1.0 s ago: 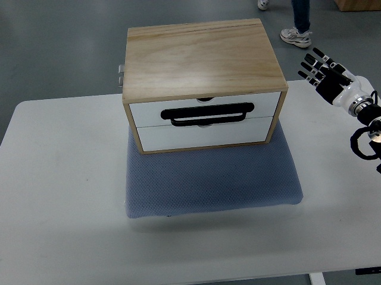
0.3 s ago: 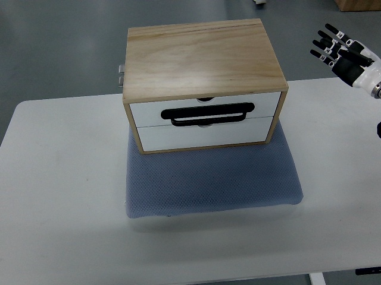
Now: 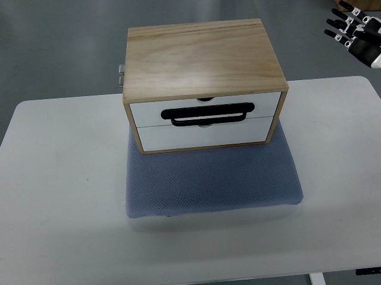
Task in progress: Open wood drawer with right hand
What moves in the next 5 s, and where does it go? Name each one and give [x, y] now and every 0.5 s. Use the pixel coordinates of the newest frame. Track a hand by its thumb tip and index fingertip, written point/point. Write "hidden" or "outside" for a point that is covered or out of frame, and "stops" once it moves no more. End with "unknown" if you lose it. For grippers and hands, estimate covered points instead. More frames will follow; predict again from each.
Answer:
white-fronted wooden drawer with black handle: [205, 110] [205, 110] [205, 110] [205, 110] [205, 110] [205, 110] [206, 111] [206, 115] [206, 118] [207, 122] [208, 123]
black and white five-fingered robot hand: [355, 33]/[340, 2] [300, 26]/[285, 2] [261, 59]/[238, 30] [233, 120]/[196, 78] [225, 147]/[184, 102] [230, 150]/[192, 110] [232, 154]/[198, 113] [234, 161]/[201, 122] [232, 168]/[195, 128] [235, 173]/[196, 132] [239, 173]/[198, 132]

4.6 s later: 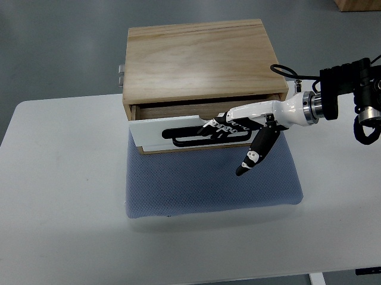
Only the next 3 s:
black and white five-fingered robot hand: [238, 174]/[198, 132] [240, 173]/[199, 132] [242, 173]/[199, 132] [240, 123]/[196, 75] outside [328, 27]/[341, 1] [319, 43]/[330, 22]

